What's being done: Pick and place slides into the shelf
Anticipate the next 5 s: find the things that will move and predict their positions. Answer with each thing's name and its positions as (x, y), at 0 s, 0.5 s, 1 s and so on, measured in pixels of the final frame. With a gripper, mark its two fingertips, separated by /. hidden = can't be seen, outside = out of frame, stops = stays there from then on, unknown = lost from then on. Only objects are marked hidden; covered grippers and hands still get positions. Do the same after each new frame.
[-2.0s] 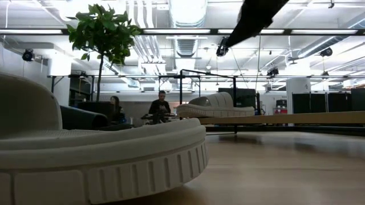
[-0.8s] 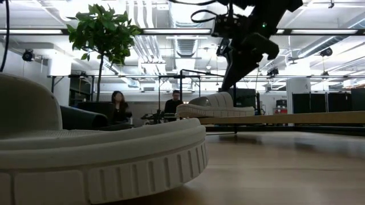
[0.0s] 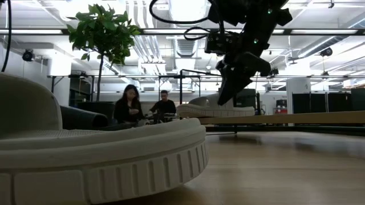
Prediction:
robot's right gripper: (219, 105)/(219, 105) (216, 112)/(216, 112) (213, 111)/(213, 111) (207, 108)/(207, 108) (207, 107)/(207, 107) (201, 105)/(201, 105) (200, 108)/(200, 108) (192, 104)/(192, 104) (182, 117)/(182, 117) (176, 108)/(176, 108) (173, 104)/(173, 104)

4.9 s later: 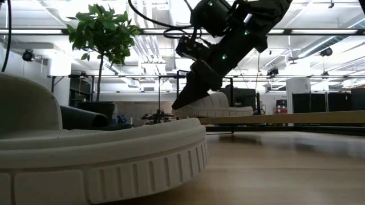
robot's right gripper: (173, 107)/(173, 107) (177, 104)/(177, 104) (186, 112)/(186, 112) (180, 109)/(180, 109) (172, 100)/(172, 100) (167, 70)/(167, 70) outside outside outside stops

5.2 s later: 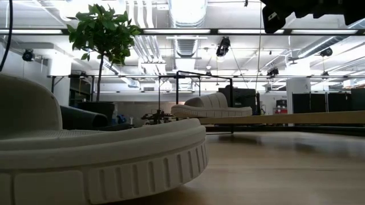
white slide sandal: (80, 147) (80, 147) (80, 147) (80, 147) (82, 149) (96, 135) (109, 120) (112, 95) (121, 55) (153, 19) (171, 12)

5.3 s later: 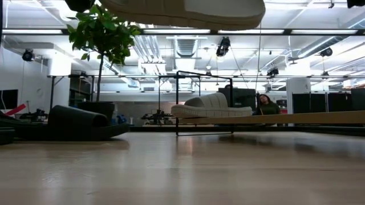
white slide sandal: (181, 8) (181, 8) (181, 9) (182, 8) (188, 5) (186, 7) (186, 9) (187, 7) (192, 3) (192, 1) (208, 5)

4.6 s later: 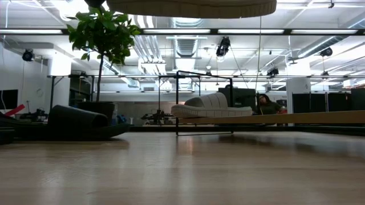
white slide sandal: (192, 1) (212, 7) (228, 14) (238, 24) (248, 33) (251, 52) (247, 76) (246, 85) (243, 94) (238, 98) (237, 98)
robot's right gripper: outside outside outside (230, 10)/(230, 10) (236, 29)/(236, 29) (231, 50)/(231, 50) (227, 71)/(227, 71) (229, 72)/(229, 72) (227, 85)/(227, 85) (223, 85)/(223, 85) (222, 85)/(222, 86)

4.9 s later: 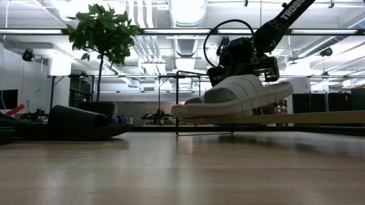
white slide sandal: (238, 97) (231, 101) (231, 102) (230, 103) (230, 103) (230, 103) (230, 103) (230, 103) (230, 103) (229, 103) (227, 104)
robot's right gripper: (222, 85)/(222, 85) (221, 93)/(218, 94) (224, 91)/(217, 93) (230, 81)/(225, 83) (245, 47)/(245, 47) (256, 60)/(256, 60) (256, 87)/(255, 87) (263, 100)/(263, 100) (262, 107)/(262, 107) (250, 105)/(250, 105) (236, 102)/(236, 102)

